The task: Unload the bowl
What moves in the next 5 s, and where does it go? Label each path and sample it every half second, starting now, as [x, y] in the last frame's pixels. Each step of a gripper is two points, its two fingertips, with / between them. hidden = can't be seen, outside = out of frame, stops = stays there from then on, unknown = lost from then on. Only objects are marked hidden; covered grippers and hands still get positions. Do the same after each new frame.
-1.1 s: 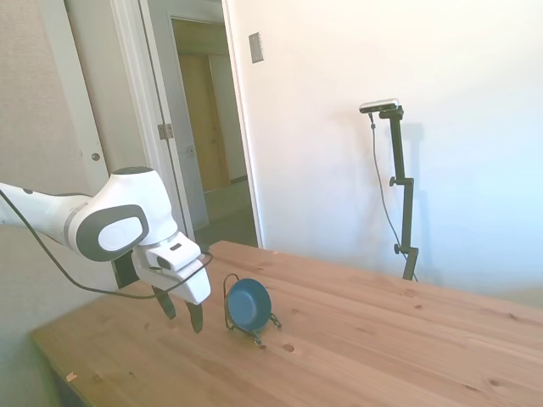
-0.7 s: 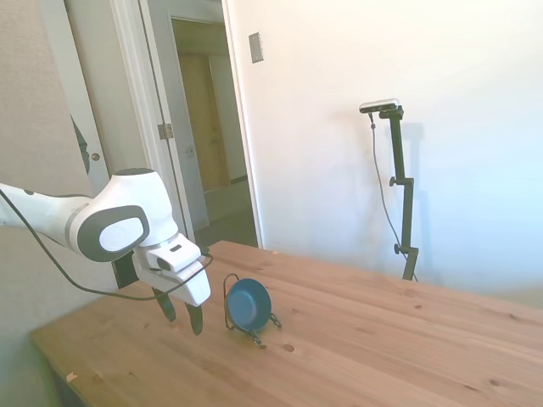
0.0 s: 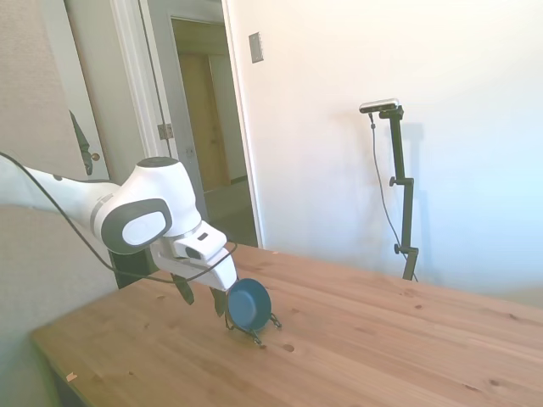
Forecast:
blue bowl: [249, 305] [249, 305] [249, 305] [249, 305] [248, 304] [250, 301] [230, 314] [196, 336] [187, 350] [189, 357] [188, 361]
gripper: [221, 311]/[194, 300] [239, 303]/[209, 296] [240, 305]/[209, 301] [235, 306]/[212, 302] [231, 304]/[220, 303] [228, 298]/[227, 298] [218, 305]/[218, 305] [173, 333]/[173, 333] [169, 347]/[169, 347] [174, 352]/[174, 352] [178, 364]/[171, 361]

